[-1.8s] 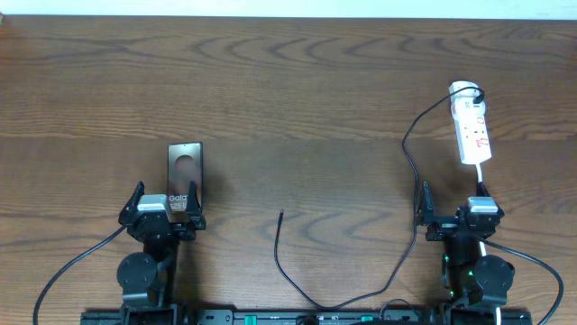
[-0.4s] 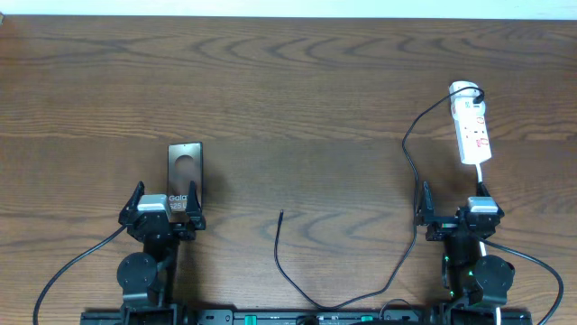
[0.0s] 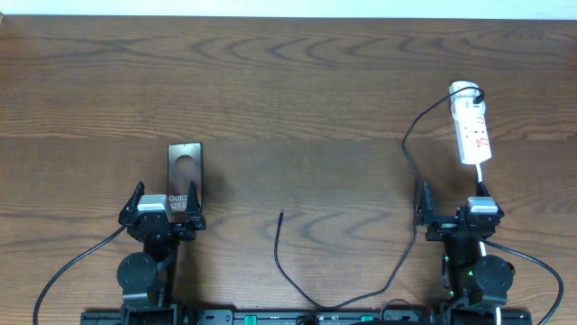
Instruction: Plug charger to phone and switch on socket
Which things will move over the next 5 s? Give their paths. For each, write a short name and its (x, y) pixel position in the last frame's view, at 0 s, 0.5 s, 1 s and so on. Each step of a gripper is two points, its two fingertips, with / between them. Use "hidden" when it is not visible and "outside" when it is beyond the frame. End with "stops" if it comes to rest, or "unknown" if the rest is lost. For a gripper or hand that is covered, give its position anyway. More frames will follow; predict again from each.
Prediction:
robot's left gripper: (148, 185)/(193, 184) (148, 185)/(193, 184) (148, 185)/(193, 184) (148, 185)/(193, 184) (148, 185)/(193, 184) (148, 186)/(194, 185) (136, 161)/(185, 159) (138, 139)/(185, 136) (150, 162)/(193, 159) (157, 162)/(199, 158) (160, 163)/(201, 160)

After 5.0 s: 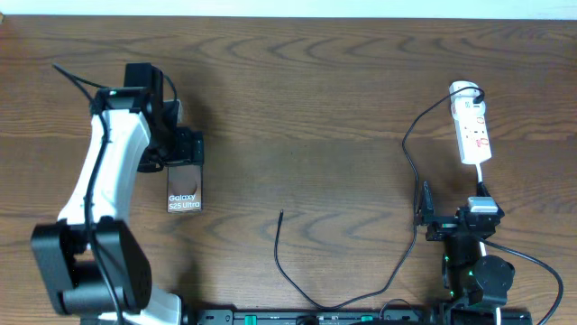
robot's left gripper: (160, 163)/(201, 160) (162, 168)/(201, 166) (165, 174)/(204, 172) (168, 179)/(206, 178) (168, 175)/(206, 174) (169, 177)/(206, 176) stops

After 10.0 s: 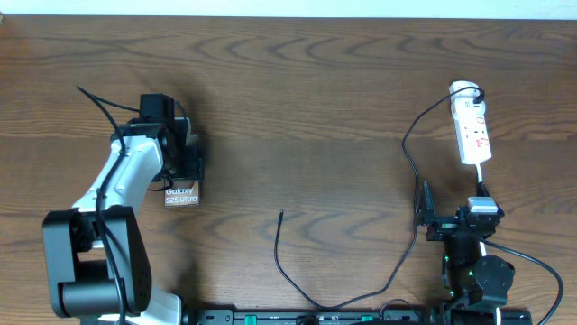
Galaxy smartphone: (182, 170) (197, 168) (223, 142) (243, 121) (238, 119) stops
robot's left gripper: (170, 171)/(199, 170) (188, 170)/(215, 166) (217, 149)/(236, 134) (244, 132)/(249, 105) (237, 131)/(235, 100) stops

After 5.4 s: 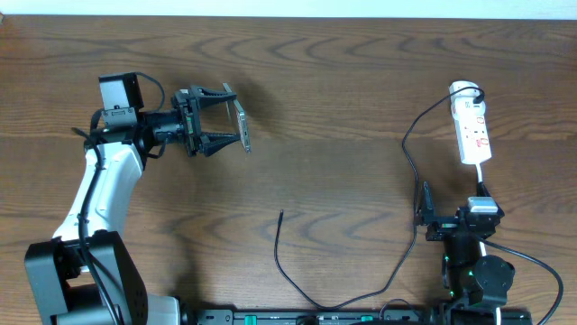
Galaxy smartphone: (237, 117) (237, 117) (236, 116) (230, 114) (223, 112) (216, 110) (217, 107) (218, 104) (219, 101) stops
robot's left gripper: (238, 130)/(234, 98) (238, 129)/(234, 98) (237, 128)/(234, 96) (236, 127)/(233, 96) (228, 124)/(227, 94) (216, 122)/(217, 92) (215, 121)/(216, 92) (221, 119)/(223, 90) (220, 113)/(221, 83) (220, 112)/(221, 83) (224, 113)/(226, 84)
robot's right gripper: (426, 184)/(476, 184) (418, 187)/(466, 186) (412, 176)/(459, 170) (390, 158)/(425, 148) (348, 149)/(370, 141) (301, 165)/(316, 141) (287, 173)/(299, 139) (276, 160)/(287, 131) (267, 143)/(279, 115) (255, 128)/(275, 106) (244, 129)/(269, 108)

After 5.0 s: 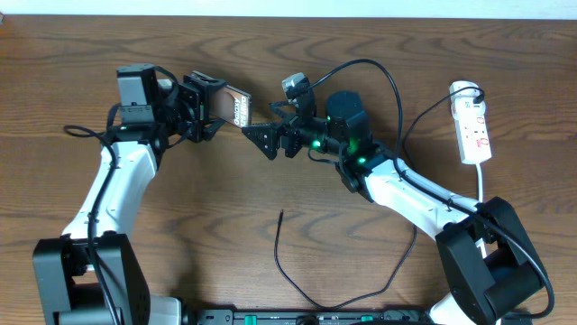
Galaxy smartphone: (222, 100) (234, 101) (248, 102) (260, 104) (265, 106) (266, 106) (264, 105) (263, 105) (282, 92) (305, 76) (298, 79)
robot's left gripper: (224, 113)/(226, 84) (238, 114)/(241, 85) (247, 115)/(250, 86) (255, 117)/(260, 88) (263, 119)/(268, 91) (263, 117)/(268, 89) (263, 117)/(268, 89) (262, 120)/(269, 84) (242, 107)/(243, 71) (222, 102)/(221, 70) (218, 98)/(222, 72)
robot's right gripper: (244, 129)/(269, 108) (245, 127)/(271, 106) (249, 121)/(276, 105) (253, 117)/(275, 105) (256, 114)/(273, 106) (262, 112)/(269, 108) (267, 108)/(267, 108) (267, 109)/(267, 109) (288, 90)/(289, 90) (316, 75)/(316, 75) (281, 87)/(281, 88)

